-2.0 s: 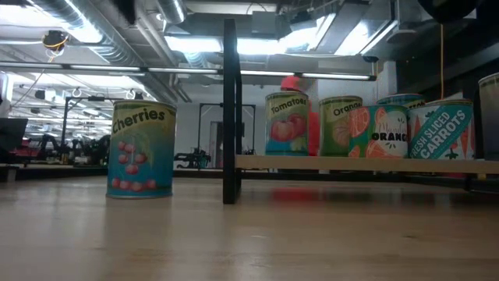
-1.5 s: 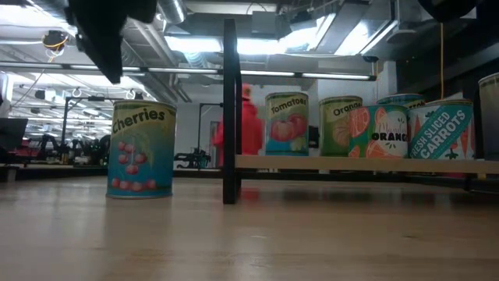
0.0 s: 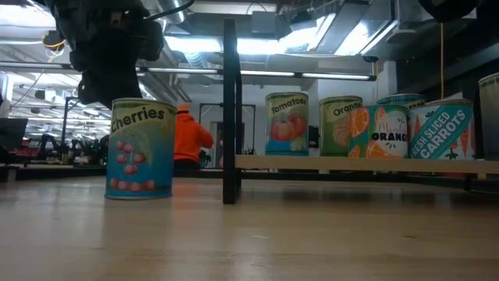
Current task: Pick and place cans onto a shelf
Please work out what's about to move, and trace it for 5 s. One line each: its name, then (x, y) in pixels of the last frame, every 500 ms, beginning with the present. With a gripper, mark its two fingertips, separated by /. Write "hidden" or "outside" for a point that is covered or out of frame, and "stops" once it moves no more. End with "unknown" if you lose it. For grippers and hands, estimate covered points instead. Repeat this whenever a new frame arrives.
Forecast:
cherries can: (140, 149) (137, 148) (121, 119) hidden hidden hidden (320, 36) (319, 69) (316, 101) (313, 109) (314, 109)
robot's left gripper: (131, 125)/(134, 117) (132, 122)/(132, 121) (128, 111)/(128, 110) outside outside outside outside (287, 48)/(287, 48) (288, 89)/(288, 89) (287, 91)/(288, 91) (287, 94)/(287, 94)

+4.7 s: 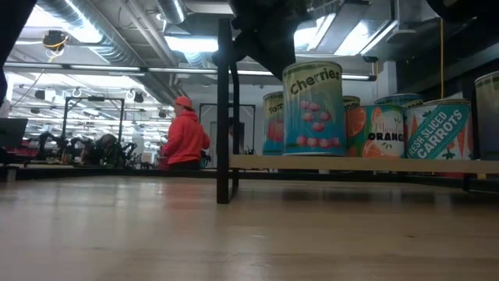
robot's left gripper: (287, 93)/(287, 93) (286, 94)/(288, 93) (283, 96)/(292, 91) (284, 87)/(294, 81) (282, 40)/(292, 31) outside outside outside (143, 34)/(135, 27) (125, 39)/(116, 33) (121, 61)/(113, 56)

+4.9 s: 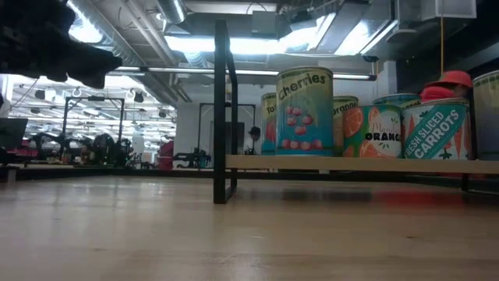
robot's right gripper: outside outside outside outside/(467, 4) (471, 18)/(464, 21) (425, 43)/(422, 45) (399, 69)/(398, 70) (404, 65)/(402, 66) (407, 42)/(405, 44) stops

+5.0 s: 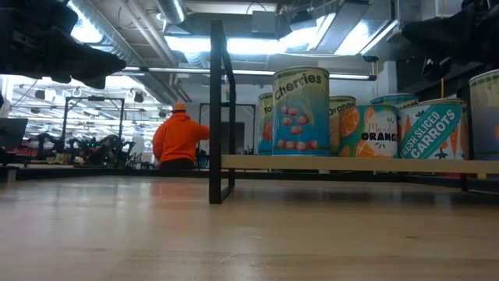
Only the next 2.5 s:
robot's right gripper: (407, 39)/(405, 42) (406, 43)/(404, 45) (405, 56)/(403, 58) stops

